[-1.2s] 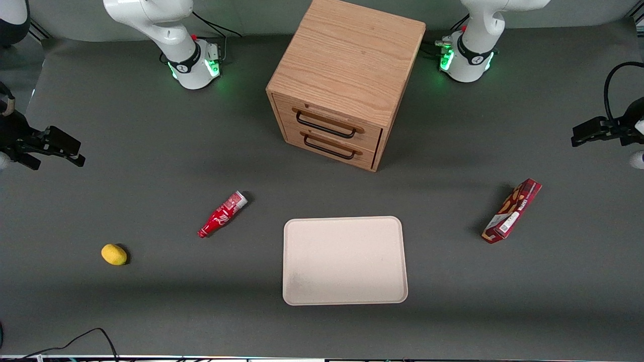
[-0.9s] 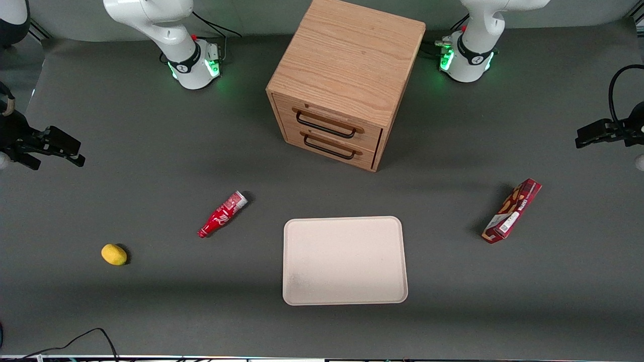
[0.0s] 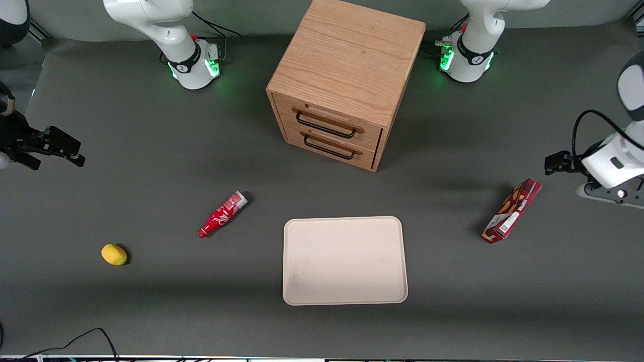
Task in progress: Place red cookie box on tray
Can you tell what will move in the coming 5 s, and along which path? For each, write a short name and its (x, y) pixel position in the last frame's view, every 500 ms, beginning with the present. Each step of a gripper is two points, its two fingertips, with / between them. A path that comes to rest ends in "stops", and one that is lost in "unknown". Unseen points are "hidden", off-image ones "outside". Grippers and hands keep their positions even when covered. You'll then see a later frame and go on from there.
red cookie box: (511, 211) (511, 211) (511, 211) (511, 211) (512, 210) (513, 209) (519, 203) (553, 173) (536, 163) (460, 184) (404, 223)
gripper: (547, 172)/(586, 179) (523, 190)/(557, 198) (510, 203)/(542, 212) (499, 208)/(529, 217) (500, 209)/(524, 217) (509, 214)/(513, 215) (516, 209)/(518, 209) (553, 177)/(556, 178) (551, 166)/(555, 167) (451, 185)/(454, 186) (395, 233)/(398, 233)

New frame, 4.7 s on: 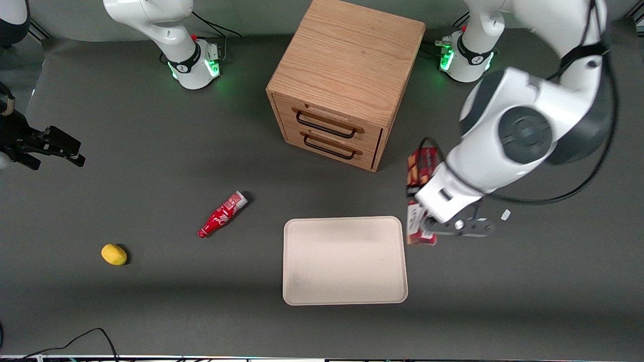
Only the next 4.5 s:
red cookie box: (423, 196) (391, 242) (393, 256) (389, 258) stops
gripper: (420, 205)/(423, 205) (390, 248)/(393, 248) (392, 263)/(395, 263) (388, 264)/(391, 264) (381, 265)/(400, 265) (389, 252)/(421, 251) (448, 214)/(488, 215) (539, 163)/(583, 166) (583, 149)/(630, 151) (575, 151)/(619, 154)

